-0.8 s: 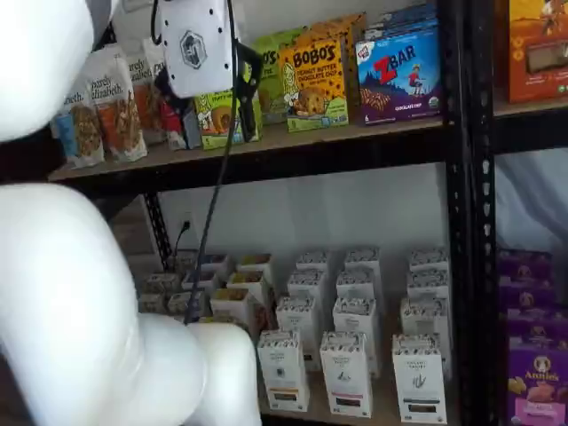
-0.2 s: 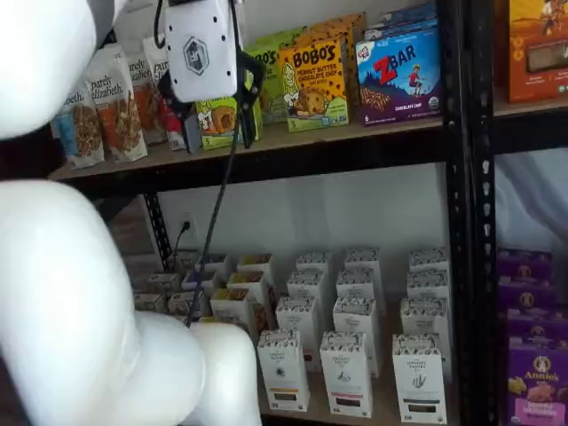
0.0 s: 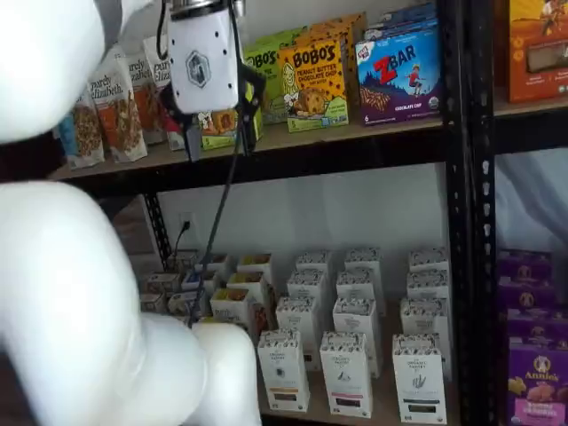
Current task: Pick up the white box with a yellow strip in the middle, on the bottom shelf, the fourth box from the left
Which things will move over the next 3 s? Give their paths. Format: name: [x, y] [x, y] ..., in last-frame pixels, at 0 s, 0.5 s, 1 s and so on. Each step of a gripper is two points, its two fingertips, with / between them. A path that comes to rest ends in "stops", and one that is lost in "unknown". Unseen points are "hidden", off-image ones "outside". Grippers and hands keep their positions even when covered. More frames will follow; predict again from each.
gripper: [197, 150]/[248, 146] [214, 184]/[261, 177] [225, 217]/[269, 210] [230, 256]/[269, 250] [229, 282]/[266, 278] [227, 300]/[261, 300] [237, 311]/[269, 310]

